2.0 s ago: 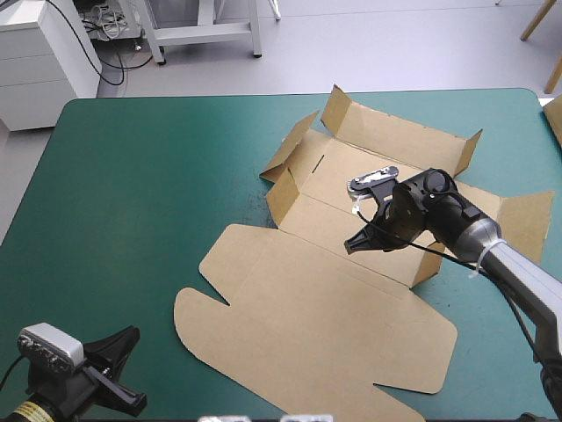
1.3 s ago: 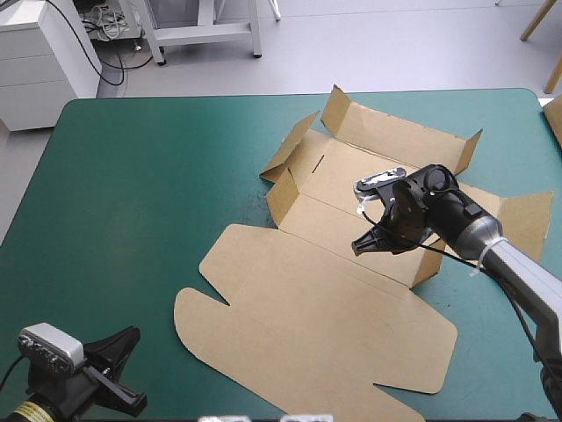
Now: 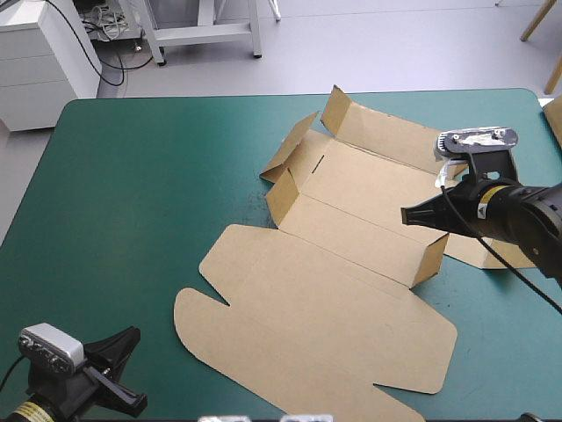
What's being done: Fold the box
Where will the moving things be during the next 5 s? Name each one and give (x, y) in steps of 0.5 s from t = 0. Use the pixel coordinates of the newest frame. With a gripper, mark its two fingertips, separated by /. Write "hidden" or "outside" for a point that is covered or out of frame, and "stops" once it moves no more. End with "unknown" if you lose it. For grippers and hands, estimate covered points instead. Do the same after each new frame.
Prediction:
brown cardboard box: (351, 257) (351, 257) (351, 257) (351, 257) (351, 257) (351, 257) (351, 257) (351, 257) (360, 260) (356, 253) (321, 275)
right gripper: (449, 199)/(455, 198) (448, 209)/(465, 209) (442, 244)/(473, 248) (436, 249)/(471, 255) (434, 252)/(468, 259) (429, 255)/(457, 261) (423, 259)/(441, 263) (417, 263)/(425, 265) (432, 244)/(438, 245) (410, 207)/(416, 206) (355, 208)/(358, 204)

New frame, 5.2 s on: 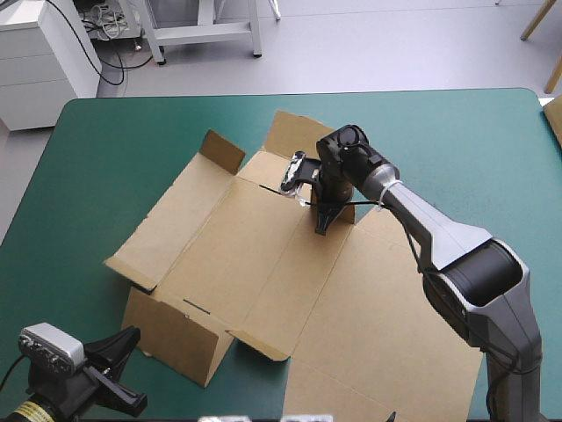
brown cardboard box: (306, 287) (298, 283) (291, 279) stops
left gripper: (133, 328)/(138, 332) (134, 328)/(139, 333) (135, 329)/(140, 333) (135, 329)/(140, 333) (135, 329)/(140, 333) (135, 329)/(140, 333) (135, 329)/(140, 333) (129, 326)/(148, 336) (125, 310)/(161, 326) (136, 278)/(168, 289) (139, 243)/(162, 254)
right gripper: (331, 212)/(334, 207) (318, 211)/(320, 206) (304, 210)/(305, 205) (292, 193)/(297, 177) (312, 165)/(326, 143) (378, 188)/(396, 171) (429, 274)/(441, 265) (437, 321)/(441, 316) (442, 327)/(446, 323) stops

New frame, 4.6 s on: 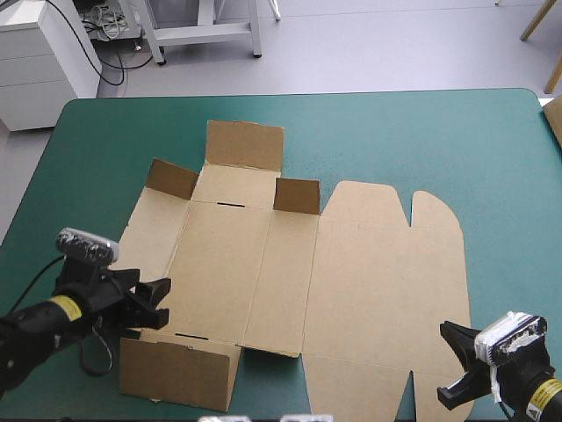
brown cardboard box: (288, 277) (288, 277) (288, 277) (288, 277) (288, 277) (289, 277) (294, 276) (278, 268) (273, 265) (302, 272) (328, 283)
left gripper: (138, 272)/(169, 281) (139, 236)/(160, 247) (129, 214)/(139, 228) (114, 221)/(119, 239) (124, 239)/(129, 262) (134, 255)/(142, 277) (149, 270)/(156, 282) (140, 247)/(145, 253) (152, 201)/(156, 206) (206, 176)/(208, 181) (255, 168)/(255, 173)

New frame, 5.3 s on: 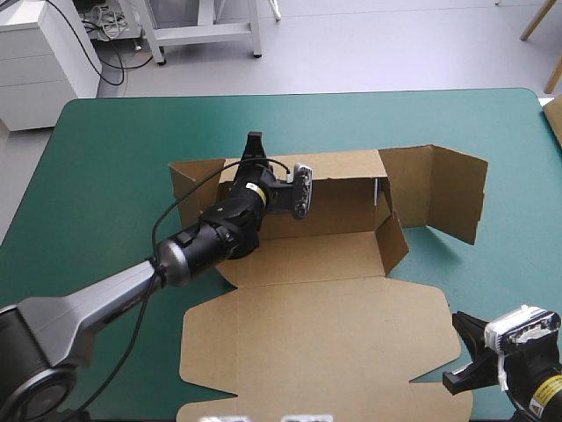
brown cardboard box: (322, 288) (323, 296) (323, 298) (323, 299) (323, 299) (323, 299) (323, 299) (323, 299) (322, 299) stops
left gripper: (255, 172)/(255, 178) (252, 197)/(252, 202) stops
right gripper: (454, 317)/(458, 313) (455, 315)/(462, 310) (442, 322)/(474, 307) (447, 313)/(480, 298) (460, 250)/(498, 237) (418, 166)/(461, 152) (411, 143)/(445, 134) (415, 145)/(439, 141) (415, 167)/(427, 165) (425, 198)/(433, 196) (434, 230)/(440, 227)

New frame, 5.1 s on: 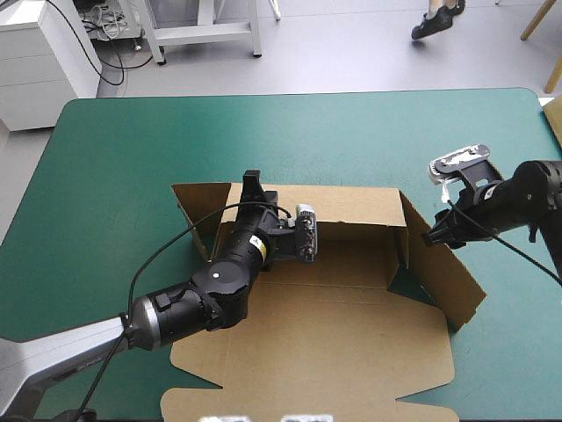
brown cardboard box: (318, 302) (310, 304) (308, 305) (310, 304) (311, 302) (313, 297) (311, 296) (306, 295) (299, 296) (300, 298) (302, 300)
left gripper: (253, 201)/(253, 207) (255, 201)/(255, 207) (256, 201)/(256, 207) (256, 201)/(256, 207) (255, 193)/(255, 198) (257, 185)/(257, 190) (254, 183)/(254, 188) (253, 181)/(253, 186) (255, 180)/(255, 186) (257, 183)/(257, 188) (264, 188)/(264, 194)
right gripper: (436, 237)/(442, 235) (435, 258)/(440, 254) (443, 242)/(448, 237) (457, 203)/(462, 199) (436, 180)/(441, 176) (430, 152)/(437, 149) (420, 169)/(426, 167) (415, 201)/(421, 199) (410, 241)/(415, 238) (389, 255)/(394, 251) (376, 246)/(381, 243)

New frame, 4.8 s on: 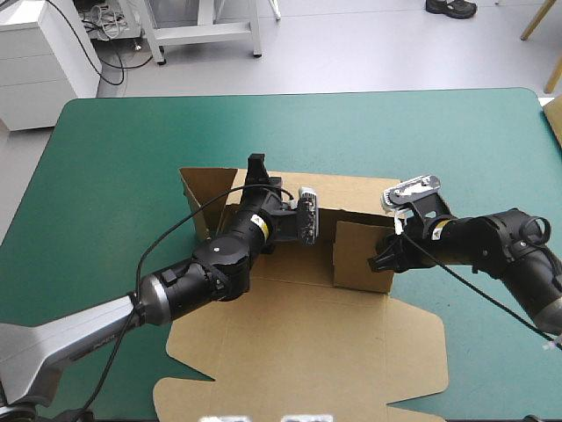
brown cardboard box: (302, 300) (303, 300) (303, 300) (303, 293) (316, 287) (340, 282) (347, 283) (344, 287) stops
left gripper: (260, 186)/(260, 191) (270, 192)/(270, 199) (279, 199)/(280, 207) (271, 196)/(291, 207) (245, 180)/(276, 206) (196, 158)/(229, 190) (164, 202)/(190, 217) (131, 289)/(144, 299) (104, 323)/(109, 327) stops
right gripper: (377, 249)/(381, 245) (375, 242)/(381, 240) (374, 235)/(381, 234) (369, 224)/(376, 222) (379, 210)/(386, 209) (397, 193)/(405, 192) (392, 185)/(399, 184) (384, 186)/(394, 184) (383, 173)/(402, 171) (384, 169)/(407, 165) (386, 190)/(402, 187)

